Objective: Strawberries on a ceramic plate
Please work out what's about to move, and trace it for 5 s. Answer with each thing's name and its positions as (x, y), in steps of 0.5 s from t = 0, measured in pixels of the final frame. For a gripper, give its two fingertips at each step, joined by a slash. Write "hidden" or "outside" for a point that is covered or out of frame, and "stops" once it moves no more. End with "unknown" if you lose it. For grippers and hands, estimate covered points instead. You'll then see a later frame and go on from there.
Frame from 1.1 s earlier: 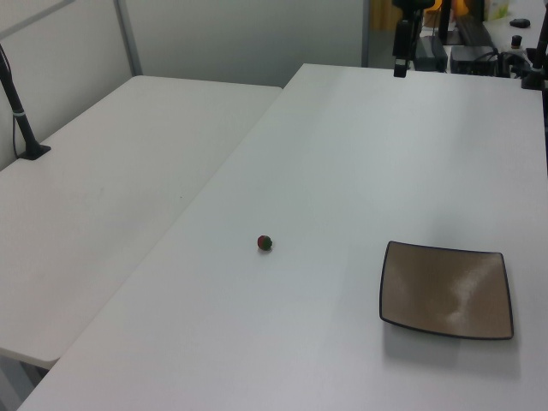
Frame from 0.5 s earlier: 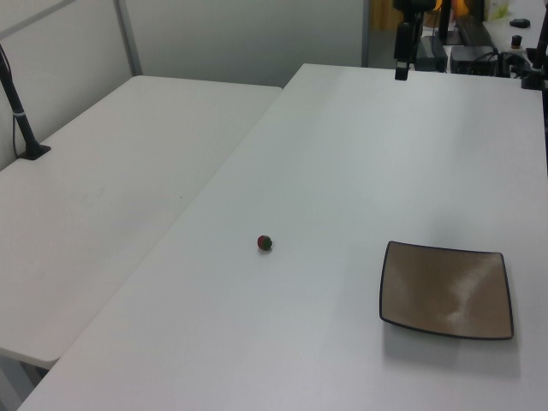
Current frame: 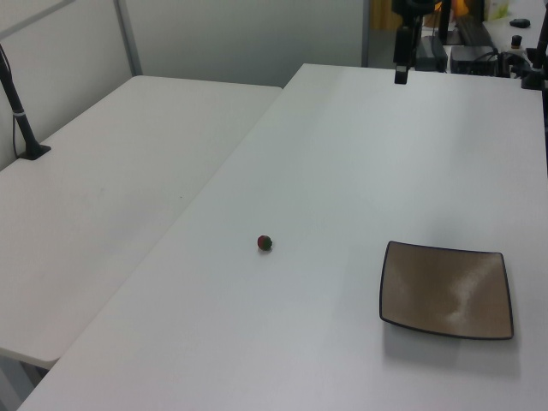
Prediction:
gripper: (408, 68)/(401, 84) (383, 96)/(378, 114) (349, 111)/(342, 128) (317, 135)/(309, 152) (298, 157)/(289, 175) (279, 176)/(270, 195) (273, 202)/(266, 225) (271, 224)/(268, 250) (264, 229)/(261, 252) (259, 238)/(258, 252) (258, 239)/(258, 249)

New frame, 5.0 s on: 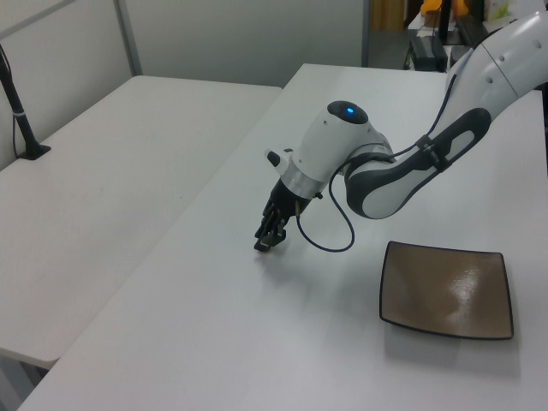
small red strawberry: (265, 244) (259, 225) (271, 190) (318, 161) (391, 159) (437, 191) (447, 246) (441, 285) (453, 290) (435, 291) (434, 292)
gripper: (258, 239)/(258, 249) (254, 226)/(253, 236) (264, 186)/(263, 195) (311, 158)/(310, 167) (380, 152)/(380, 160) (428, 191)/(432, 200) (443, 245)/(445, 254) (434, 283)/(435, 294) (432, 275)/(435, 301) (404, 216)/(399, 241) (417, 112)/(402, 131)

